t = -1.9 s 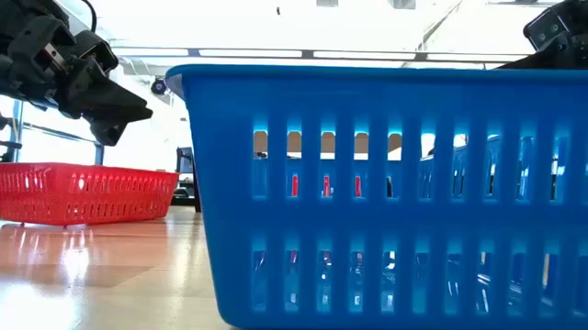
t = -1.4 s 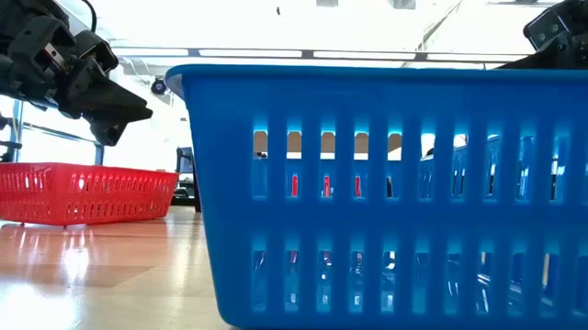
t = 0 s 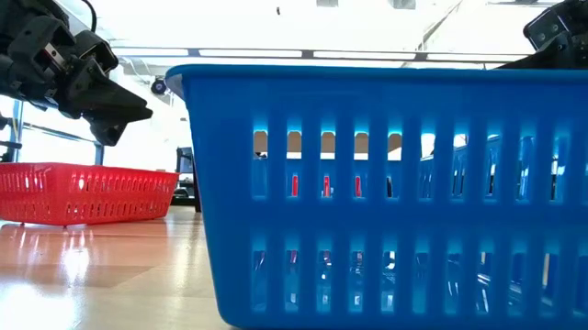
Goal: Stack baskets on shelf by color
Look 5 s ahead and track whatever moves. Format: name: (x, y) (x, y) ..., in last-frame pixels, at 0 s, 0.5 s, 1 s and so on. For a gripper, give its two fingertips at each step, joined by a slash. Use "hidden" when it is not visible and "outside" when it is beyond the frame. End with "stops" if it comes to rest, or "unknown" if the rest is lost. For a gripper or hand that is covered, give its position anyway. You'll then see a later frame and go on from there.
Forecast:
red plastic basket: (83, 193) (83, 193) (83, 193) (83, 193) (83, 193) (83, 193) (83, 193) (83, 193) (96, 193) (81, 192) (154, 111)
robot's left gripper: (153, 115)/(149, 108) (153, 115)/(149, 108) (157, 119)/(153, 105) (158, 81)/(150, 59) (136, 10)/outside (113, 33)/(94, 8) (72, 115)/(45, 99) (50, 171)/(19, 164) (37, 191)/(4, 188) (32, 194)/(30, 194) (124, 89)/(124, 89)

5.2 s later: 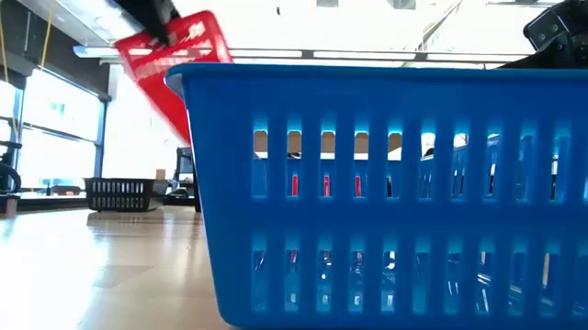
red plastic basket: (184, 78) (231, 29) (239, 48) hidden hidden hidden hidden hidden hidden hidden hidden
robot's left gripper: (176, 47)/(176, 47) (240, 9)/(240, 9) (237, 50)/(237, 50) (236, 90)/(236, 90) (233, 104)/(233, 104) (233, 104)/(233, 104) (235, 103)/(234, 102) (232, 101)/(231, 100) (233, 54)/(233, 50) outside outside
robot's right gripper: (483, 78)/(470, 87) (483, 78)/(470, 87) (483, 78)/(470, 87) (483, 78)/(470, 87) (483, 78)/(470, 87) (483, 78)/(470, 87) (483, 78)/(470, 87) (483, 78)/(470, 87) (478, 81)/(466, 89) (475, 83)/(464, 90) (473, 63)/(465, 80)

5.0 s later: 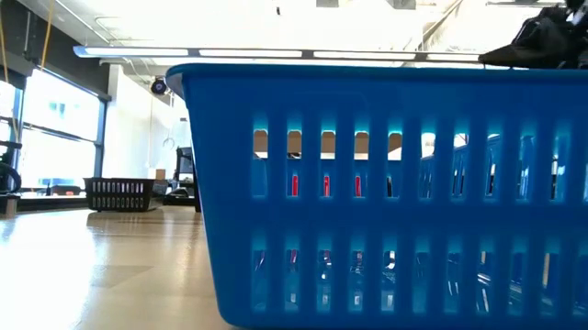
robot's left gripper: outside outside (111, 7)/outside (105, 6)/outside (107, 7)/outside (107, 7)/outside stops
robot's right gripper: (473, 63)/(465, 80) outside/(463, 15) (468, 7)/(463, 28) (490, 72)/(486, 88) (530, 144)/(520, 151) (528, 191)/(519, 191) (499, 170)/(494, 170) (492, 163)/(488, 160) (484, 168)/(480, 165) (490, 192)/(485, 188) (485, 171)/(485, 171)

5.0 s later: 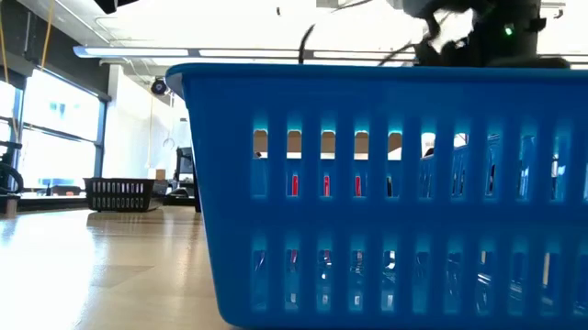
black plastic basket: hidden (415, 112) (379, 53) (373, 68) hidden hidden hidden hidden hidden hidden hidden
robot's left gripper: (111, 9)/outside (111, 9)/outside (110, 9)/outside (115, 10)/outside (115, 10)/outside (115, 10)/outside (115, 10)/outside (113, 9)/outside (116, 12)/outside outside outside
robot's right gripper: (485, 171)/(485, 171) (434, 92)/(434, 92) (382, 31)/(382, 31) (379, 62)/(379, 62) (383, 85)/(383, 85) (383, 103)/(383, 103) (383, 105)/(382, 105) (386, 101)/(383, 99) (386, 81)/(387, 81) (371, 57)/(376, 60) (363, 53)/(370, 56)

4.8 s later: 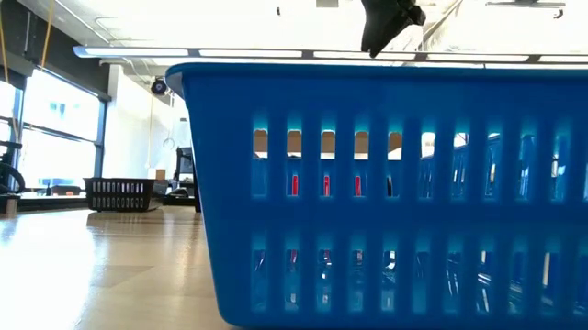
blue plastic basket: (393, 196) (393, 196) (393, 196) (393, 196) (393, 196) (393, 196) (392, 191) (388, 168) (382, 162) (386, 171) (379, 144)
robot's left gripper: outside outside outside outside outside outside outside (373, 76)/outside (345, 164)/(366, 129) (352, 171)/(353, 169) (302, 22)/(301, 19)

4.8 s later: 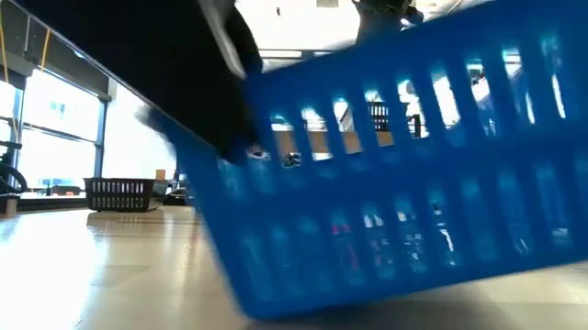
blue plastic basket: (401, 165) (346, 113) (290, 60) (303, 24) (301, 40) (299, 68) (302, 95) (306, 114) stops
robot's left gripper: (315, 150)/(315, 149) outside outside outside (276, 3)/(276, 3) (275, 57)/(275, 57) (287, 87)/(287, 87) (288, 108)/(288, 108) (287, 107)/(287, 109) (288, 101)/(289, 106) (287, 67)/(291, 70)
robot's right gripper: (358, 54)/(365, 57) (357, 54)/(365, 56) (358, 54)/(365, 57) (362, 56)/(370, 57) (372, 58)/(380, 57) (384, 68)/(393, 65) (387, 73)/(396, 70) (387, 73)/(396, 70) (387, 73)/(396, 70) (385, 73)/(393, 71) (383, 72)/(391, 72)

